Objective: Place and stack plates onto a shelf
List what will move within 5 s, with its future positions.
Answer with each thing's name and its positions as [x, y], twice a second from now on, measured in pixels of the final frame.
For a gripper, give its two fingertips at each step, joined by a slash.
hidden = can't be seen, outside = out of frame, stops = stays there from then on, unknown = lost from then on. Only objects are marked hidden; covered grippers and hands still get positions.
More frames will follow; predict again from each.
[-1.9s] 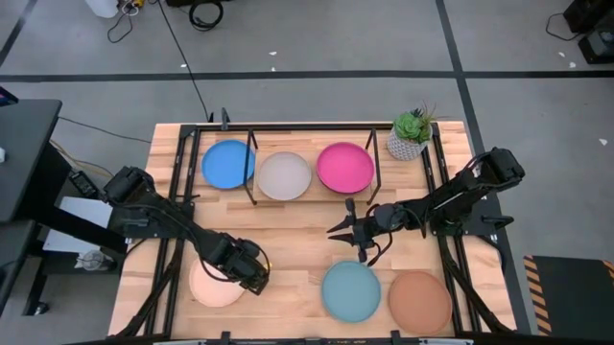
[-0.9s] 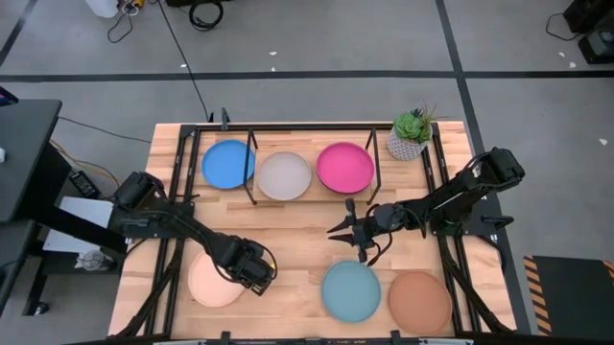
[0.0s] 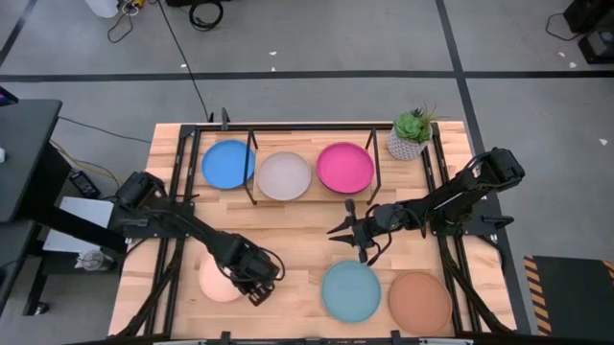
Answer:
pale pink plate: [224, 275] [296, 219] [288, 181] [287, 175] stops
robot's left gripper: [247, 293]/[248, 293] [288, 251]/[288, 252] [286, 206]/[286, 206] [282, 196]/[282, 199] [286, 200]/[286, 204] [278, 194]/[278, 197] [278, 194]/[278, 196] [278, 198]/[278, 201] [285, 198]/[285, 201] [279, 192]/[279, 195] [298, 237]/[298, 239]
robot's right gripper: [328, 239]/[327, 234] [334, 250]/[332, 246] [339, 255]/[338, 251] [342, 259]/[342, 254] stops

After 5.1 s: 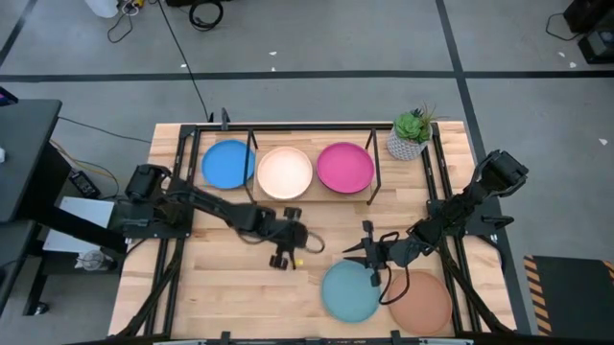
teal plate: [351, 291] [351, 291] [351, 291] [351, 291] [344, 283] [336, 274] [329, 268] [326, 268] [318, 255] [303, 196] [296, 180]
robot's left gripper: [301, 243]/[301, 246] [306, 251]/[305, 253] [298, 248]/[297, 251] [298, 252]/[297, 254] [298, 257]/[295, 263] [308, 260]/[301, 268] [314, 261]/[309, 267] [311, 267]/[310, 268] [303, 258]/[302, 260] [293, 205]/[294, 208] [291, 183]/[291, 186]
robot's right gripper: [344, 257]/[343, 253] [343, 263]/[342, 259] [352, 265]/[353, 259] [354, 266]/[354, 256] [352, 257]/[353, 256] [344, 244]/[344, 244] [331, 243]/[331, 243] [329, 242]/[330, 241] [333, 231]/[334, 225] [347, 223]/[348, 216] [349, 238]/[349, 231]

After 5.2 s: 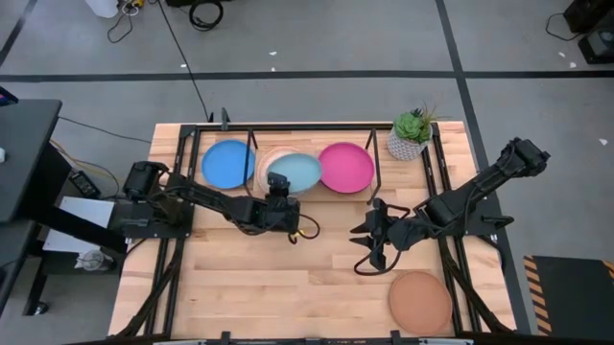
terracotta plate: [420, 303] [420, 303] [420, 303] [420, 303] [420, 303] [420, 303] [420, 303] [411, 301] [400, 298] [386, 294] [366, 284]
robot's left gripper: [289, 183]/[289, 187] [294, 195]/[294, 205] [291, 188]/[292, 196] [297, 182]/[298, 190] [298, 182]/[299, 189] [298, 166]/[300, 174] [312, 199]/[312, 206] [302, 231]/[300, 239] [299, 240]/[296, 247] [309, 260]/[303, 266] [326, 263]/[318, 269]
robot's right gripper: [350, 240]/[351, 233] [350, 239]/[351, 232] [350, 238]/[351, 231] [350, 238]/[351, 231] [351, 241]/[352, 233] [352, 242]/[353, 235] [359, 273]/[359, 266] [397, 284]/[396, 277] [404, 279]/[403, 278] [380, 260]/[380, 260] [365, 255]/[365, 255]

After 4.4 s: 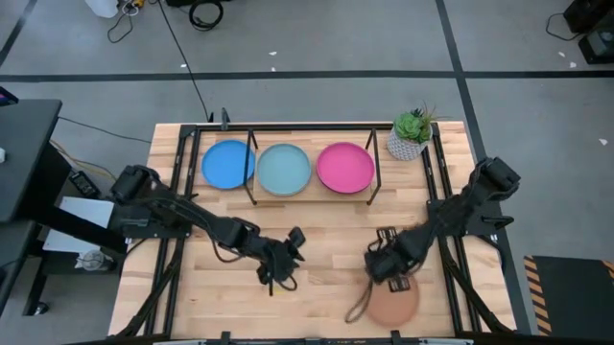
terracotta plate: [390, 296] [370, 286] [352, 276] [343, 268] [327, 238] [306, 195] [289, 162] [289, 172] [286, 171] stops
robot's left gripper: [304, 259]/[299, 265] [323, 261]/[315, 268] [335, 262]/[329, 266] [331, 269]/[329, 270] [324, 263]/[323, 264] [303, 194]/[303, 197] [294, 170]/[294, 172] [297, 182]/[297, 188] [299, 183]/[300, 190] [305, 184]/[306, 191] [287, 190]/[287, 194]
robot's right gripper: [387, 264]/[387, 264] [368, 257]/[368, 257] [356, 250]/[356, 250] [347, 242]/[347, 241] [348, 225]/[349, 219] [360, 222]/[362, 215] [360, 231]/[362, 225] stops

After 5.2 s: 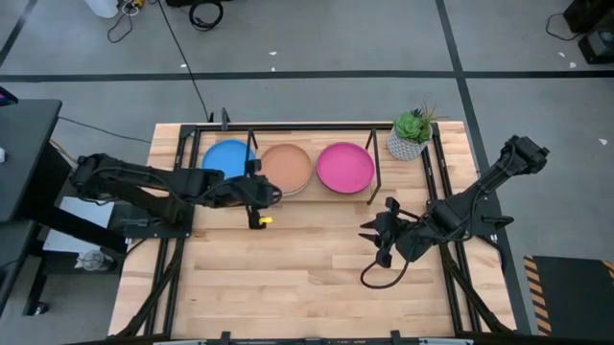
robot's left gripper: [280, 191]/[281, 194] [268, 190]/[268, 193] [232, 182]/[233, 184] [225, 189]/[226, 191] [230, 189]/[232, 191] [221, 184]/[223, 185] [218, 182]/[221, 184] [226, 186]/[228, 187] [223, 183]/[230, 190] [229, 183]/[234, 189] [232, 187]/[232, 187]
robot's right gripper: [360, 234]/[361, 228] [360, 239]/[361, 232] [357, 243]/[358, 236] [352, 245]/[352, 237] [355, 247]/[355, 239] [355, 248]/[354, 240] [355, 251]/[354, 243] stops

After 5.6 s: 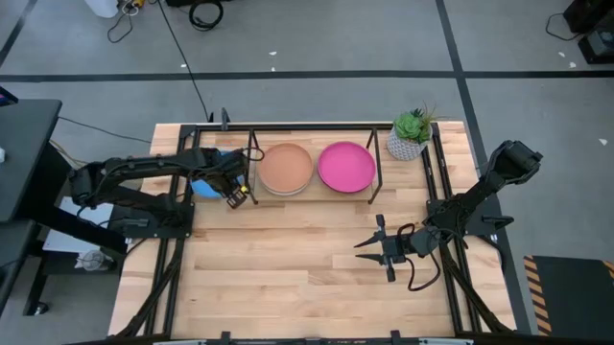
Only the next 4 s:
blue plate: [217, 174] [217, 177] [213, 172] [217, 153] [248, 144] [301, 153] [327, 163] [344, 166] [345, 168]
robot's left gripper: [233, 189]/[233, 189] [235, 193]/[235, 193] [230, 194]/[230, 194] [228, 181]/[228, 181] [253, 173]/[253, 173] [295, 184]/[295, 184] [326, 195]/[326, 195] [332, 190]/[332, 190] [330, 195]/[329, 196]
robot's right gripper: [355, 255]/[354, 248] [355, 256]/[354, 249] [356, 256]/[354, 249] [356, 256]/[354, 249] [356, 256]/[354, 249] [353, 256]/[353, 249] [359, 262]/[358, 255] [362, 263]/[362, 256] [363, 267]/[363, 260]

